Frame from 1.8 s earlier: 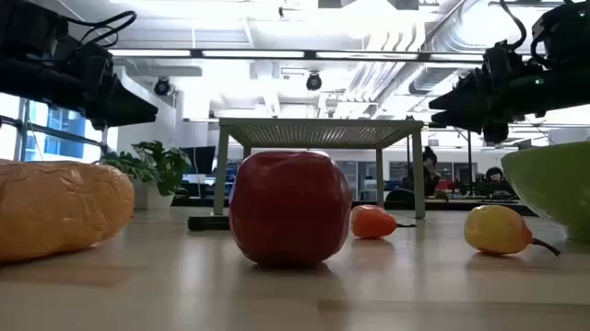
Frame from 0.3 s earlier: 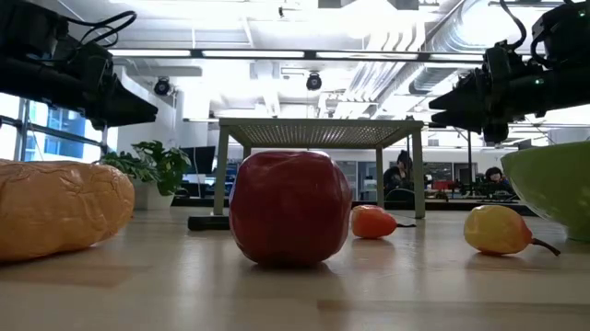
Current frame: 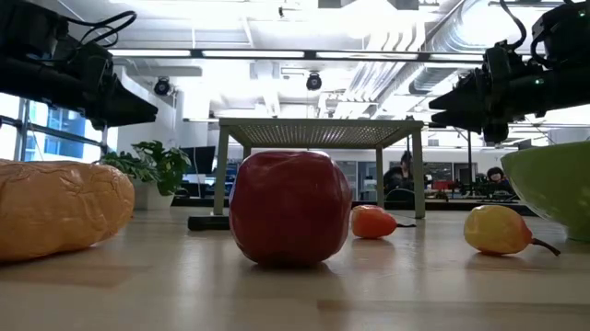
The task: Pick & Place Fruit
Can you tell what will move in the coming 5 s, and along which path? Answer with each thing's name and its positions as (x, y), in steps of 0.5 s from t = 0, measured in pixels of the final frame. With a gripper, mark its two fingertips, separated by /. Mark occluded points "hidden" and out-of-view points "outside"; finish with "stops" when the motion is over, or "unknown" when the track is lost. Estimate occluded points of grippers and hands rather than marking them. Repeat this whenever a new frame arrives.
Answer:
robot's left gripper: (155, 120)/(157, 113) (155, 120)/(157, 113) (155, 120)/(157, 113) (156, 119)/(157, 112) (157, 115)/(159, 104) (158, 111)/(158, 97) (158, 109)/(156, 95) stops
robot's right gripper: (429, 108)/(432, 119) (429, 108)/(432, 119) (429, 108)/(432, 119) (429, 102)/(431, 114) (431, 61)/(432, 76) (435, 32)/(434, 50) (422, 28)/(421, 47) (426, 14)/(423, 40) outside/(435, 30) (461, 0)/(446, 32) (488, 74)/(470, 92)

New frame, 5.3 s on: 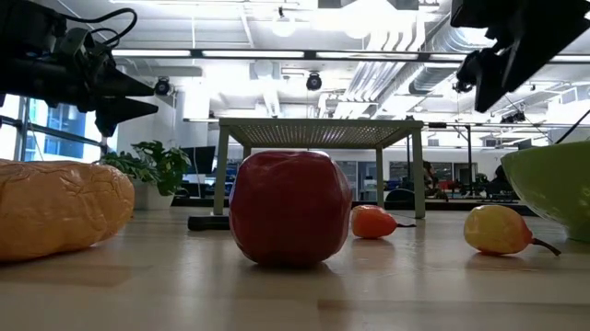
green colander: (586, 188) (586, 188) (586, 188) (582, 188) (570, 187) (569, 187) (561, 173) (525, 122) (464, 71) (396, 32) (361, 21)
robot's right gripper: (506, 94)/(482, 111) (513, 127)/(488, 139) (525, 165)/(497, 170) (526, 183)/(503, 184) (520, 184)/(518, 184) (532, 182)/(531, 182) (531, 171)/(531, 171) (510, 148)/(510, 148) (457, 99)/(457, 99) (404, 65)/(404, 65) (378, 53)/(378, 53)

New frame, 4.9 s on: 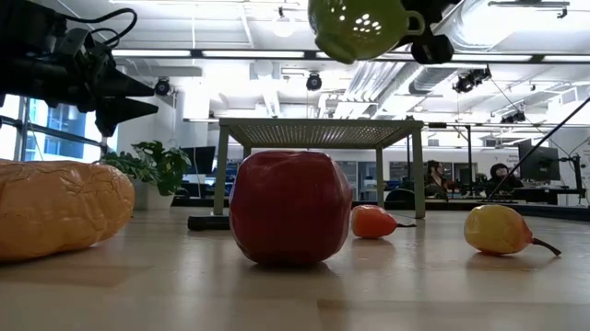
green colander: (361, 20) (358, 24) (368, 56) (364, 73) (360, 90) (363, 94) (361, 95) (354, 98) (346, 101) (350, 100) (355, 99)
robot's right gripper: (379, 52)/(379, 52) (382, 50)/(382, 50) (396, 69)/(396, 69) (401, 79)/(401, 79) (394, 97)/(394, 97) (398, 99)/(398, 99) (395, 98)/(395, 98) (378, 108)/(378, 108) (381, 109)/(381, 109) (389, 110)/(391, 111) (379, 107)/(390, 111)

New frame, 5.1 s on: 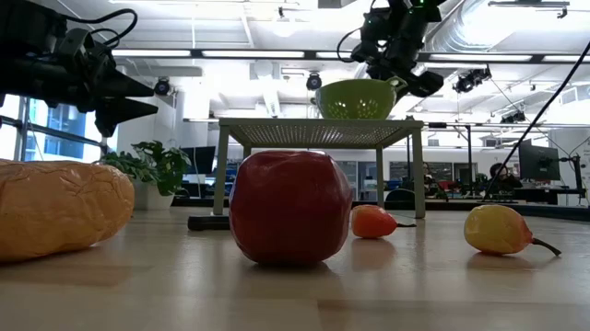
robot's left gripper: (156, 111)/(153, 95) (156, 111)/(152, 95) (156, 110)/(152, 95) (157, 106)/(154, 90) (160, 83)/(155, 65) (162, 74)/(156, 56) (184, 65)/(180, 46) (185, 59)/(177, 40) (132, 73)/(110, 51) (98, 131)/(79, 115) (89, 153)/(96, 142)
robot's right gripper: (378, 104)/(389, 110) (377, 100)/(389, 107) (388, 59)/(398, 67) (415, 16)/(422, 25) (432, 22)/(439, 30) (441, 31)/(446, 41) (441, 41)/(444, 55) (429, 54)/(432, 68) (415, 44)/(418, 61) (407, 53)/(411, 69) (405, 50)/(408, 66)

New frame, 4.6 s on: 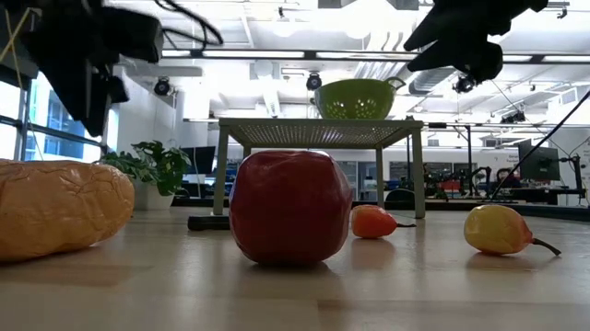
small orange pepper: hidden hidden hidden hidden hidden (101, 219) (102, 219) (113, 211) (164, 171) (214, 132) (240, 97)
robot's left gripper: (96, 137)/(83, 123) (87, 158)/(96, 148) (87, 194)/(96, 193) (91, 209)/(100, 212) (96, 209)/(105, 212) (90, 218)/(99, 223) (90, 222)/(95, 226) (115, 208)/(116, 209) (207, 146)/(208, 144) (220, 144)/(222, 140) (235, 118)/(236, 112)
robot's right gripper: (407, 52)/(410, 68) (405, 49)/(408, 66) (404, 48)/(407, 65) (403, 47)/(407, 63) (403, 45)/(406, 62) (403, 45)/(406, 62) (402, 44)/(405, 61) (409, 40)/(410, 59) (428, 25)/(426, 48) stops

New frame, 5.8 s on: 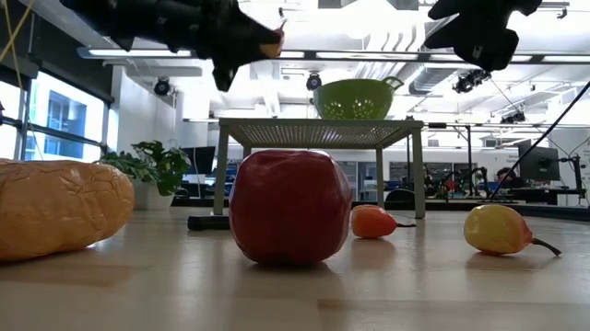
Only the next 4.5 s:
small orange pepper: (272, 43) (283, 45) (294, 47) (309, 41) (321, 35) (328, 81) hidden hidden hidden hidden
robot's left gripper: (281, 48)/(280, 39) (294, 30)/(295, 22) (298, 57)/(300, 52) (312, 45)/(314, 40) (324, 41)/(327, 36) (329, 87)/(332, 82) (331, 96)/(335, 90) (328, 99)/(335, 90) (330, 97)/(338, 85) (322, 81)/(329, 69)

